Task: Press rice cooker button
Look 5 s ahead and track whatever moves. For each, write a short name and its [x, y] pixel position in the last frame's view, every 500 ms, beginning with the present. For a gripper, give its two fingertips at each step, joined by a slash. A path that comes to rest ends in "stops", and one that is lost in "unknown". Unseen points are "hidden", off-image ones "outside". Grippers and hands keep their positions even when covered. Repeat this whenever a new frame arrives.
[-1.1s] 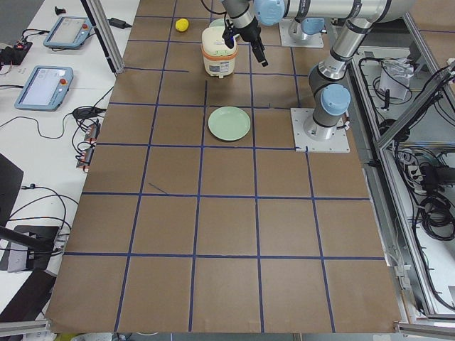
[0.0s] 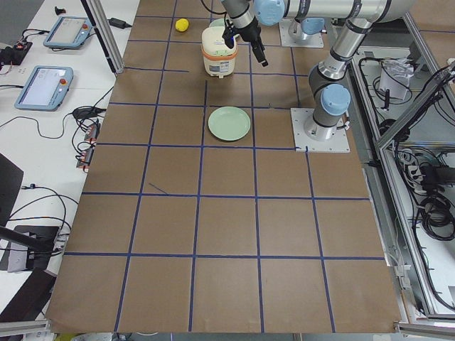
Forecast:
left gripper: outside outside outside [221, 18]/[221, 17] [219, 20]/[220, 19] [218, 23]/[218, 22] [216, 25]/[217, 25] [216, 26]/[217, 25] stops

